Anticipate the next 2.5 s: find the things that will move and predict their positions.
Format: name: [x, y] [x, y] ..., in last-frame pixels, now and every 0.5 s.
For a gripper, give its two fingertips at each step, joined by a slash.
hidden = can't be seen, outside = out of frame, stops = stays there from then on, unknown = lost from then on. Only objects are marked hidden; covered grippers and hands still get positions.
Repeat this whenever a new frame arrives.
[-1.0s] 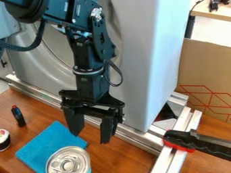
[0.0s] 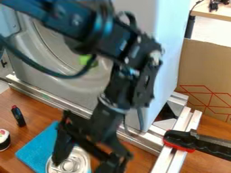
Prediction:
green tin can with silver lid: [70, 167] [78, 165] [86, 163] [94, 156] [102, 147] [109, 140]
black robot gripper: [56, 164]/[97, 172] [53, 168]/[89, 172] [51, 171]/[81, 172] [54, 167]/[80, 171] [61, 157]/[85, 168] [67, 149]/[89, 166]

